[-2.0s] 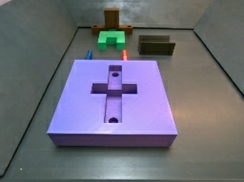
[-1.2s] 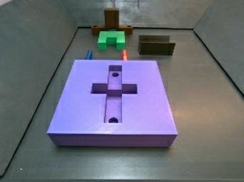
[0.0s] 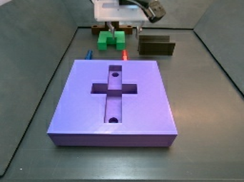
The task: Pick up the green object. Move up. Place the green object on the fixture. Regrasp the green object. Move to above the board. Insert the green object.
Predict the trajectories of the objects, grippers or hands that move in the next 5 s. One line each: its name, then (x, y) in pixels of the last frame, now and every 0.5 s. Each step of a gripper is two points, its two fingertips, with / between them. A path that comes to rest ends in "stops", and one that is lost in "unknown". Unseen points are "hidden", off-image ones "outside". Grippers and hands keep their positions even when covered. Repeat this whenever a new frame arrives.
green U-shaped block: (111, 40) (111, 40) (111, 40) (112, 40) (113, 39) (112, 38) (111, 32) (113, 26) (130, 18) (143, 14) (152, 15)
gripper: (136, 38)/(114, 38) (134, 44)/(113, 44) (133, 47)/(112, 47) (127, 48)/(117, 48) (126, 46)/(117, 46) (126, 45)/(116, 45) (125, 38)/(115, 38) (127, 33)/(117, 33) (147, 26)/(135, 26) (160, 17)/(148, 18) (172, 16)/(159, 17)

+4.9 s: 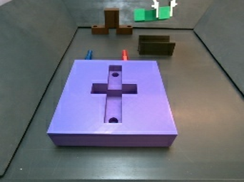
green U-shaped block: (151, 14) (156, 20) (161, 22) (159, 27) (157, 33) (156, 39) stops
gripper: (170, 16)/(157, 17) (175, 18)/(162, 19) (180, 19)/(168, 20) (174, 30)/(162, 31) (174, 34)/(162, 35) (185, 22)/(157, 25) (194, 11)/(167, 14) (191, 8)/(165, 6) (195, 12)/(168, 9) (194, 11)/(168, 9) (190, 19)/(164, 18)

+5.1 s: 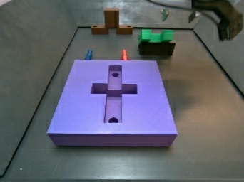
gripper: (189, 20)/(164, 19) (182, 33)/(159, 32) (179, 38)/(155, 37) (179, 37)/(156, 37) (172, 37)/(162, 37) (173, 37)/(162, 37) (172, 37)/(162, 37) (174, 27)/(163, 27) outside outside outside

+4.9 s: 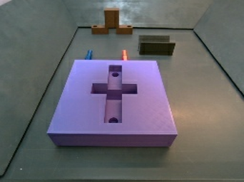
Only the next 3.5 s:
green U-shaped block: hidden hidden (102, 1) (124, 27) (136, 58) (122, 68) (114, 71) (112, 74)
gripper: outside outside outside (157, 17)/(134, 17) (162, 49)/(144, 50) (147, 63)/(130, 63) (139, 65)/(121, 66) (137, 71)/(120, 71)

